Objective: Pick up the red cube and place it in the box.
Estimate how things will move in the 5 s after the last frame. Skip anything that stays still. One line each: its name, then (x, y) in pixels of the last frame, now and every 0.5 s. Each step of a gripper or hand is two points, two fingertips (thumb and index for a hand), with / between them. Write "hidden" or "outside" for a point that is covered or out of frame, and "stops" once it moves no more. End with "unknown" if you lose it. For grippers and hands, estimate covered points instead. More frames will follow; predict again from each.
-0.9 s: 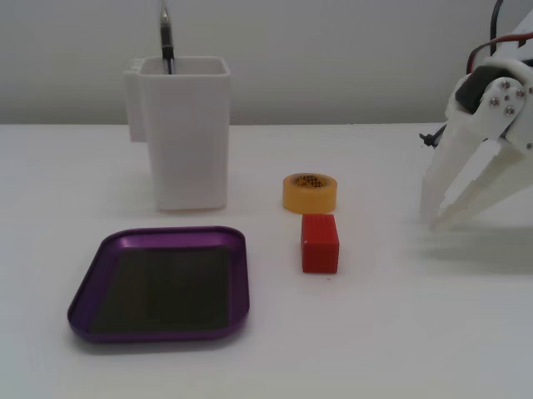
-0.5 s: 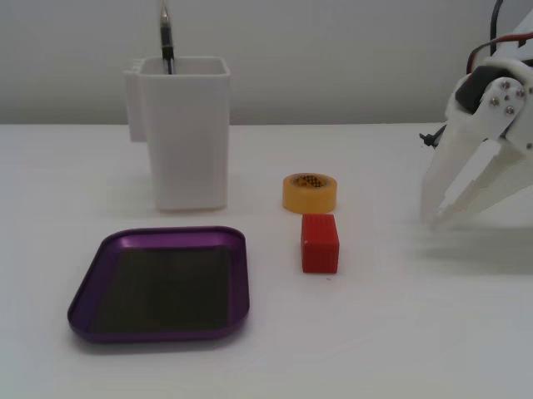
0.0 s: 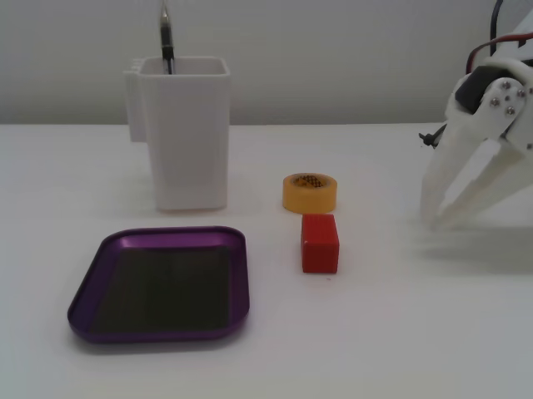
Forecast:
red cube: (320, 244) (320, 244) (320, 244) (320, 244) (320, 244) (342, 239) (325, 213) (182, 214) (177, 282) (180, 293) (180, 293)
white robot gripper: (426, 224)/(434, 229) (415, 205)/(426, 212) (361, 225)/(404, 231) (308, 246)/(382, 251) (266, 241)/(350, 254) (303, 241)/(368, 241) (288, 215)/(348, 211) (153, 211)/(207, 226) (148, 278)/(206, 285) (148, 288)/(220, 293) outside

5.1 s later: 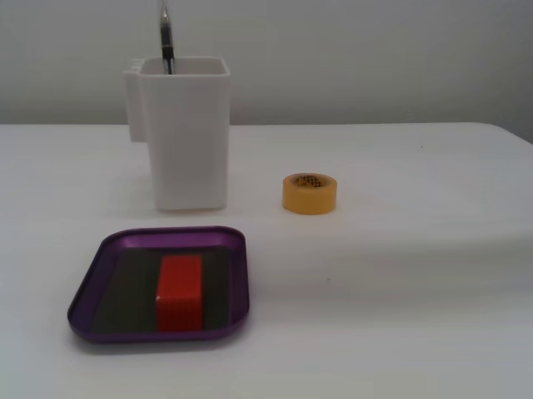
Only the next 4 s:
yellow tape roll: (310, 194) (310, 194) (310, 194) (310, 194) (310, 194) (310, 194) (311, 194) (400, 176) (530, 148)
white robot gripper: outside outside (405, 155)/(462, 185) (416, 218)/(462, 240) (449, 231)/(461, 241) stops
human hand: outside outside outside outside outside outside (334, 188)/(309, 143) (323, 205)/(312, 170) outside

